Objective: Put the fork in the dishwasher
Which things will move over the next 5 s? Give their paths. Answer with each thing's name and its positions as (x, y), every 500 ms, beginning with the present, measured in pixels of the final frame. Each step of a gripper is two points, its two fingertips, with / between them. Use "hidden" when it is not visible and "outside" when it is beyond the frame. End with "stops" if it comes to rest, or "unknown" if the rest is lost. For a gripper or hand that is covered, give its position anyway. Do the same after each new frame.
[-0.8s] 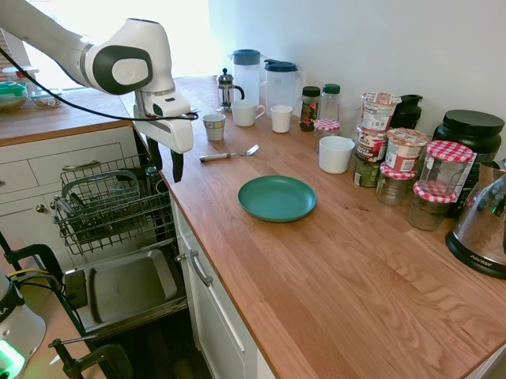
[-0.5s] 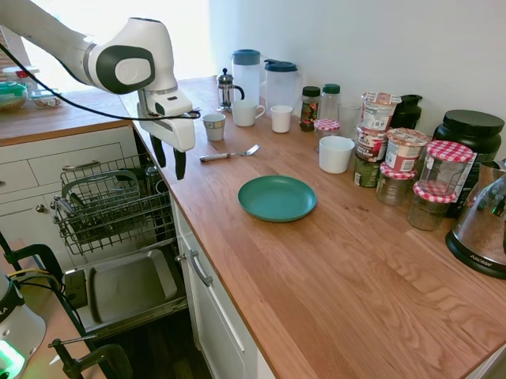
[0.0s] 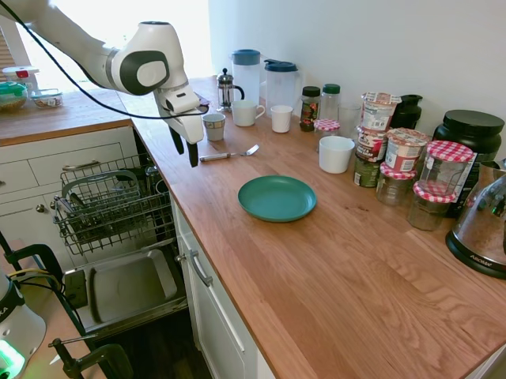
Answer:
metal fork: (229, 155) (229, 155) (229, 155) (229, 155) (229, 155) (230, 155) (231, 158) (198, 150) (157, 145) (116, 140) (92, 146)
gripper: (198, 163)/(186, 151) (212, 160)/(203, 150) (218, 161)/(210, 152) (217, 161)/(210, 152) (216, 162)/(210, 153) (216, 161)/(214, 157) (216, 160)/(216, 159) (186, 144)/(184, 143) (139, 129)/(137, 127) (98, 116)/(96, 115) (88, 132)/(86, 132)

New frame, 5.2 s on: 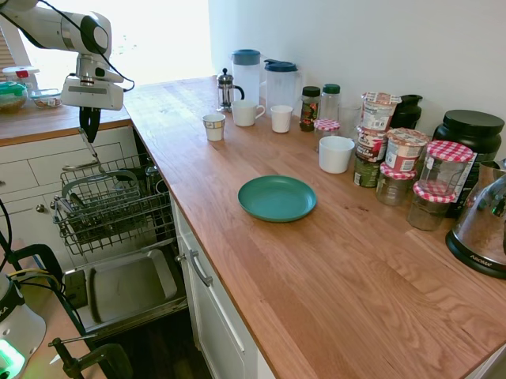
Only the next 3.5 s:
metal fork: (94, 154) (97, 163) (100, 171) (105, 179) (105, 181) (103, 185) (100, 190) (97, 195)
gripper: (90, 139)/(88, 139) (95, 150)/(93, 150) (98, 159)/(95, 159) (104, 166)/(102, 166) (105, 170)/(103, 170) (104, 170)/(102, 170) (107, 171)/(105, 171) (111, 169)/(103, 168)

